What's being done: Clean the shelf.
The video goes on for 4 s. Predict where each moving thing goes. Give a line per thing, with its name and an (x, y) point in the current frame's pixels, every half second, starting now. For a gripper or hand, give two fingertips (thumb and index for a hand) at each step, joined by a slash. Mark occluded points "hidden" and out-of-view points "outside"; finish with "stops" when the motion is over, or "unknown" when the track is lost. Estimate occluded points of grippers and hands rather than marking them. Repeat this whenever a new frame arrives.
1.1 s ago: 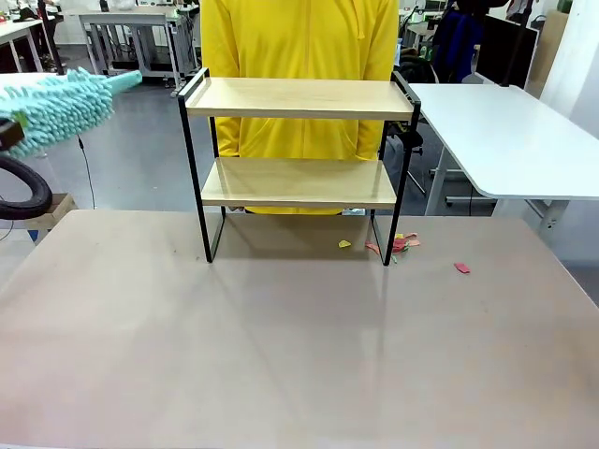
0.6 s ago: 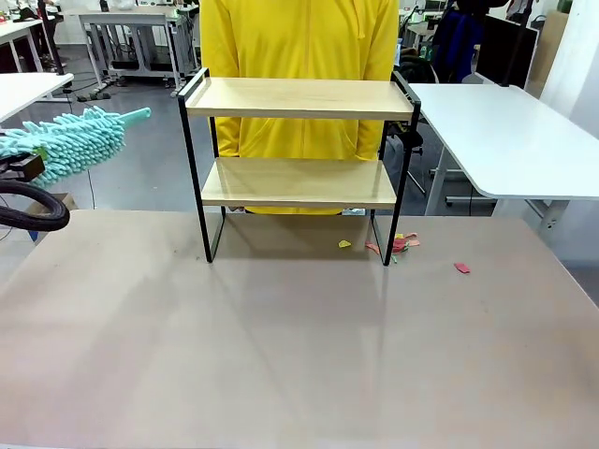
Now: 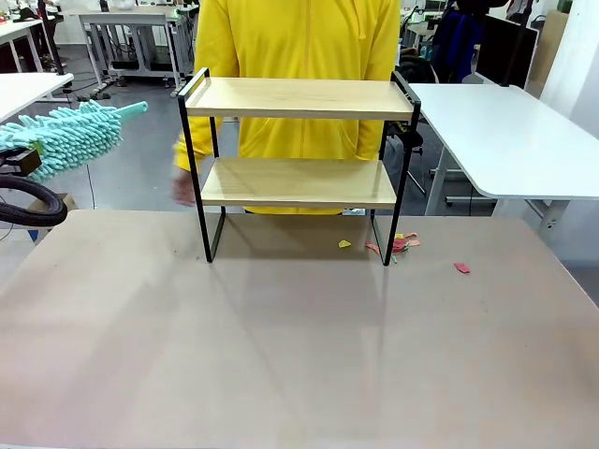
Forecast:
turquoise microfiber duster: (63, 140) (66, 139) (69, 141) (71, 142) (74, 143) (79, 142) (85, 141) (74, 161) hidden
human hand: (175, 197)/(184, 206) (114, 108)/(128, 127) (116, 109)/(131, 127) (118, 110)/(133, 127) (122, 110)/(138, 128) (126, 108)/(142, 127) (133, 113)/(148, 130) (119, 131)/(125, 141) outside
robot's left gripper: (47, 143)/(39, 142) (47, 143)/(39, 142) (53, 146)/(31, 142) (60, 147)/(33, 143) outside outside stops

